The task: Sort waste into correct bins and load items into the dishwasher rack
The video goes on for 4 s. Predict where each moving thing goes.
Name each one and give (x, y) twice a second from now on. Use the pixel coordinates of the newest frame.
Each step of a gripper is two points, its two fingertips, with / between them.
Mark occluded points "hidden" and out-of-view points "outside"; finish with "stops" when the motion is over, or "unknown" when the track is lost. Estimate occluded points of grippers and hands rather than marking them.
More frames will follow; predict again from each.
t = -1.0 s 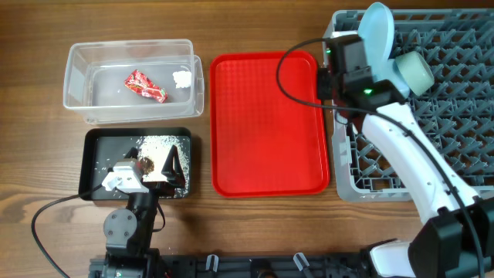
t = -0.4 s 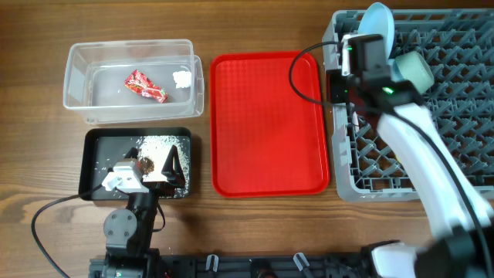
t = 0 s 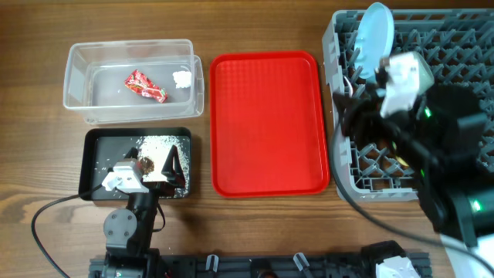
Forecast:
robot's right gripper: (331, 101)/(367, 90) (331, 127)/(369, 128) (345, 140)/(393, 121) (324, 165)/(364, 147) (327, 152)/(367, 138) (338, 148)/(379, 137) stops

